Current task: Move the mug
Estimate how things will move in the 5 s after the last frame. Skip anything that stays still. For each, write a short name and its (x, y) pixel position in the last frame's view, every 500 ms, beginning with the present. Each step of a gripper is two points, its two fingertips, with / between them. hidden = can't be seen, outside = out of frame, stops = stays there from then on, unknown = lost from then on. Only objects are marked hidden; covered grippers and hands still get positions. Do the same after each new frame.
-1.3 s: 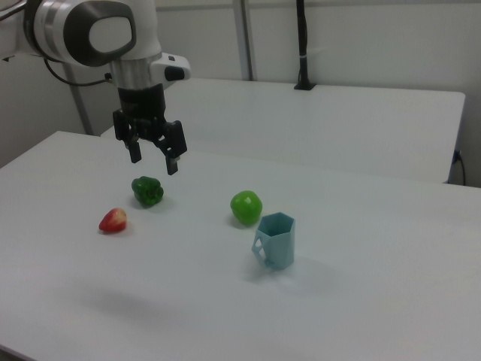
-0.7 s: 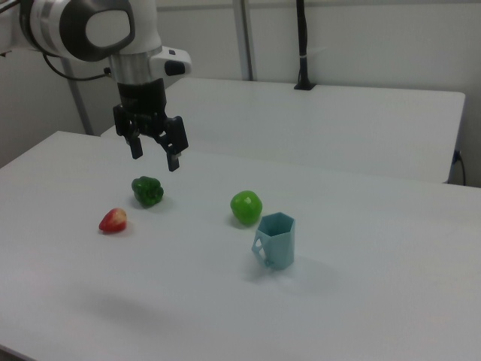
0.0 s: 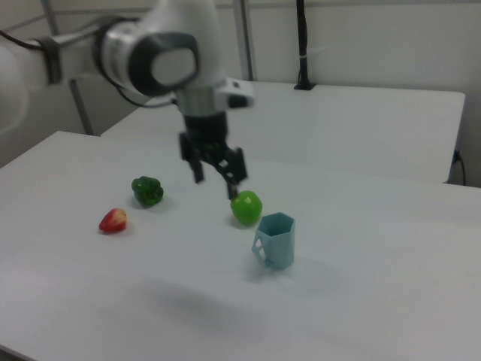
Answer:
light blue hexagonal mug: (275, 241) (275, 241) (275, 241) (275, 241) (275, 241) (275, 239) (278, 234) (257, 221) (221, 204) (186, 188) (186, 195)
gripper: (231, 196)/(201, 182) (264, 236)/(238, 219) (263, 251)/(240, 237) (261, 258)/(241, 245) (259, 263)/(244, 253) (258, 260)/(248, 254) (258, 258)/(251, 254) (263, 226)/(256, 222) (215, 188)/(208, 185) (174, 209)/(167, 207) (174, 223)/(167, 221)

